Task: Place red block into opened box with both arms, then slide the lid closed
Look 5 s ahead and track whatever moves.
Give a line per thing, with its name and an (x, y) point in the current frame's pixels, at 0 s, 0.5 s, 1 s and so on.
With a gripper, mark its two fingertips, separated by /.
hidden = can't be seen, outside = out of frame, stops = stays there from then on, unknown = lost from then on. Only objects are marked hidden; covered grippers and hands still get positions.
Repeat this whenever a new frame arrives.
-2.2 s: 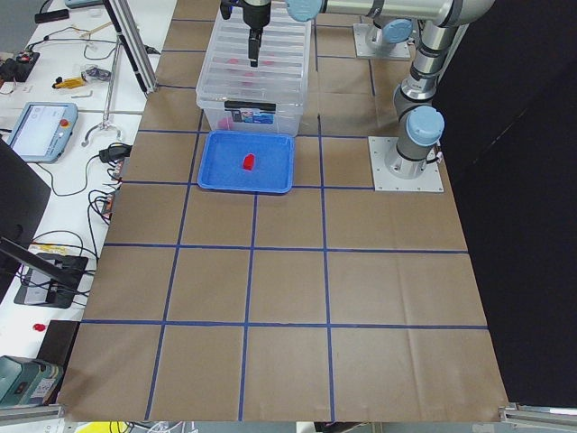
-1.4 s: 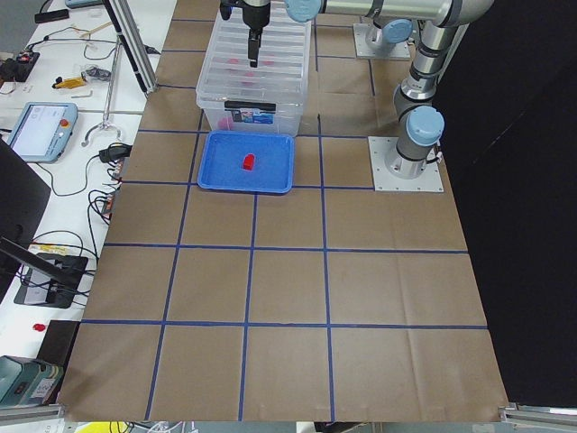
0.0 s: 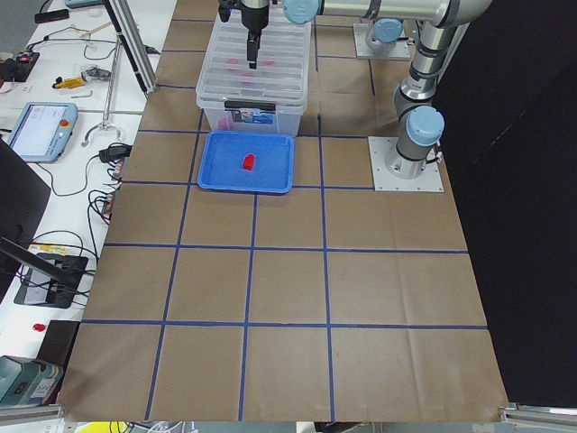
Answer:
clear ribbed box lid: (258, 50) (258, 48) (258, 47) (259, 39) (260, 32) (260, 27) (261, 21) stops
robot's left gripper: (253, 68)/(257, 50) (253, 68)/(257, 50) (253, 68)/(256, 50) (253, 68)/(256, 50) (253, 68)/(257, 50) (251, 70)/(264, 54) (246, 73)/(269, 62) (239, 79)/(266, 76) (235, 96)/(263, 97) (230, 135)/(255, 137) (233, 155)/(257, 157)
robot's right gripper: (278, 5)/outside (279, 5)/outside (279, 5)/outside outside outside outside outside outside outside outside outside

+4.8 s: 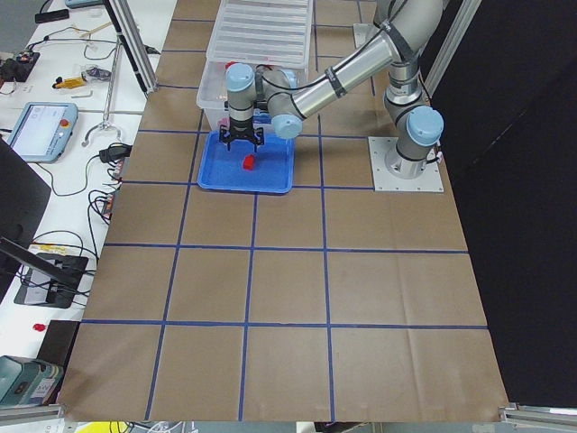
red block: (249, 161) (247, 158) (245, 154) (244, 151) (248, 126) (252, 100) (255, 93) (255, 100) hidden hidden hidden
robot's left gripper: (231, 148)/(255, 150) (236, 159)/(258, 160) (240, 161)/(252, 162) (241, 151)/(250, 152) (251, 123)/(260, 123) (251, 101)/(260, 100) (254, 86)/(263, 86) (253, 102)/(262, 102) (254, 107)/(262, 107) (248, 103)/(266, 104) (248, 82)/(270, 81)

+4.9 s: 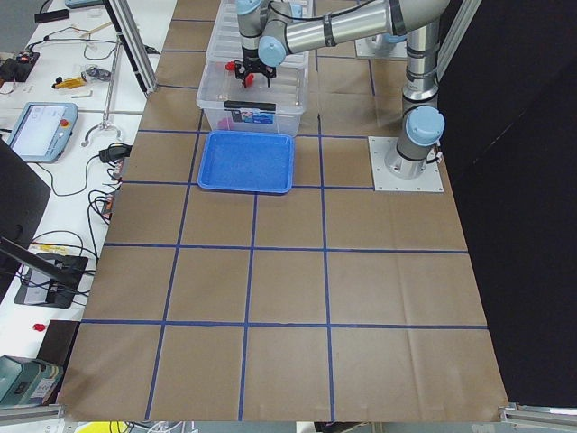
clear ribbed box lid: (261, 19) (261, 19) (261, 19) (261, 19) (261, 19) (261, 19) (261, 20) (261, 24) (260, 28) (260, 33) (259, 38)
robot's left gripper: (248, 86)/(269, 85) (250, 64)/(272, 58) (252, 58)/(270, 46) (267, 65)/(279, 49) (271, 68)/(278, 50) (273, 70)/(275, 51) stops

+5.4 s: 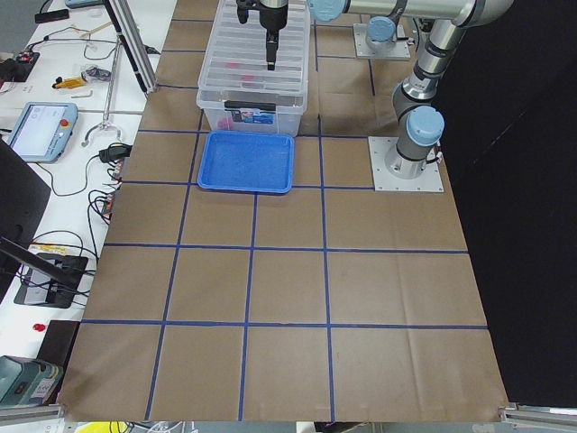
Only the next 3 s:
robot's right gripper: outside (278, 1)/outside outside outside outside stops

